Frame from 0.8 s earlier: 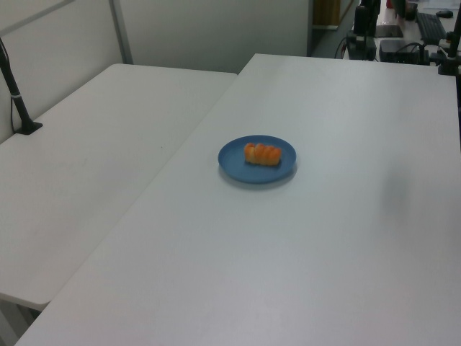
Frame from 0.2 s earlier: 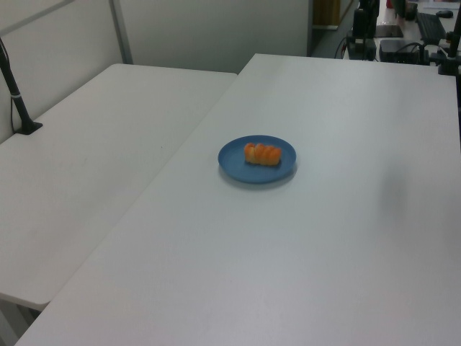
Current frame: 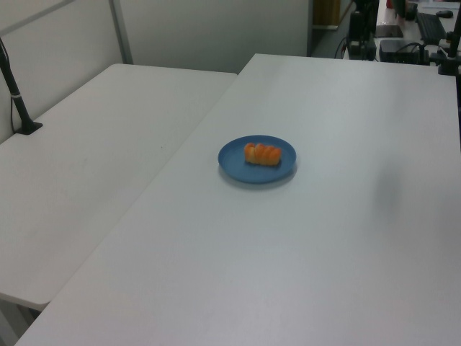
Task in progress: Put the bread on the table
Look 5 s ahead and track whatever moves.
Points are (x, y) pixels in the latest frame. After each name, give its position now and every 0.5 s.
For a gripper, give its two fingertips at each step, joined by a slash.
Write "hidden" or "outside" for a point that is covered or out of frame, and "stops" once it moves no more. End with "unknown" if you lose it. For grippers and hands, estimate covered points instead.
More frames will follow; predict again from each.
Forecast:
orange-brown bread: (263, 154) (263, 154) (263, 154) (263, 154) (263, 154) (263, 154) (263, 154) (263, 154) (262, 154) (262, 153) (268, 133)
gripper: (364, 40)/(354, 54) (327, 55)/(317, 69) (303, 83)/(293, 99) (285, 116)/(276, 132) (277, 135)/(266, 151) (273, 143)/(262, 159) (264, 143)/(254, 157) (263, 145)/(254, 158) (261, 150)/(255, 158) (258, 153)/(257, 154) (265, 132)/(263, 134)

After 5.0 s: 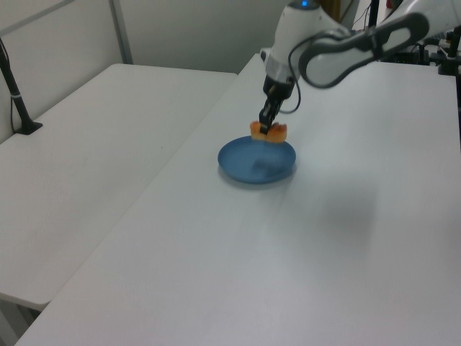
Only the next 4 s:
orange-brown bread: (269, 132) (271, 118) (262, 146) (243, 179) (239, 209) (238, 218) (235, 221) stops
gripper: (265, 131)/(264, 133) (269, 114)/(268, 115) (258, 145)/(257, 147) (238, 175)/(237, 177) (234, 208)/(233, 211) (237, 209)/(231, 219) (240, 202)/(229, 221) (238, 183)/(226, 202) (269, 132)/(260, 152)

